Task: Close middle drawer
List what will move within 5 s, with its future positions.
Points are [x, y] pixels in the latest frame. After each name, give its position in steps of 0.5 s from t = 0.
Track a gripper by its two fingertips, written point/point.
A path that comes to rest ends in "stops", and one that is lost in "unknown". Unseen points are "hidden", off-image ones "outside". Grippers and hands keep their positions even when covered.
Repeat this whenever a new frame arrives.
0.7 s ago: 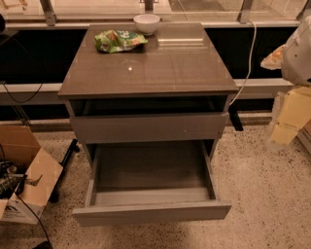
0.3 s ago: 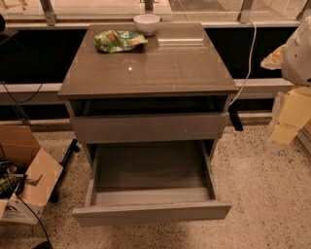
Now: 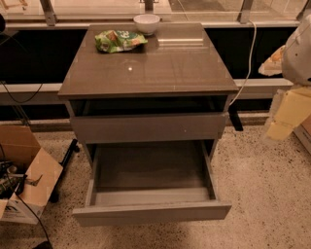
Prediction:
robot gripper: [259, 71]/[266, 143] [241, 109]/[241, 140] [235, 123]/[232, 141] [230, 130]/[227, 148] [226, 151]/[223, 167] [226, 169]/[223, 183] [226, 176]/[223, 189] [221, 188]/[218, 200] [216, 200]/[213, 211] [212, 204]/[209, 214] [205, 208]/[202, 217]

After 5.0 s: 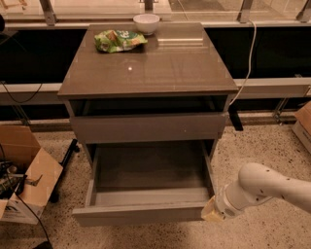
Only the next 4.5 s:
gray wooden drawer: [152, 183] [151, 179] [151, 176] [151, 174] [151, 172] [150, 166] [150, 159] [149, 155] stops
robot gripper: [205, 208]/[202, 217] [203, 209]/[201, 218] [202, 210]/[199, 219] [194, 202]/[192, 210] [189, 195]/[186, 202] [185, 188]/[182, 194] [179, 177]/[177, 182] [174, 162]/[173, 167] [171, 158]/[170, 165] [170, 158]/[169, 167]

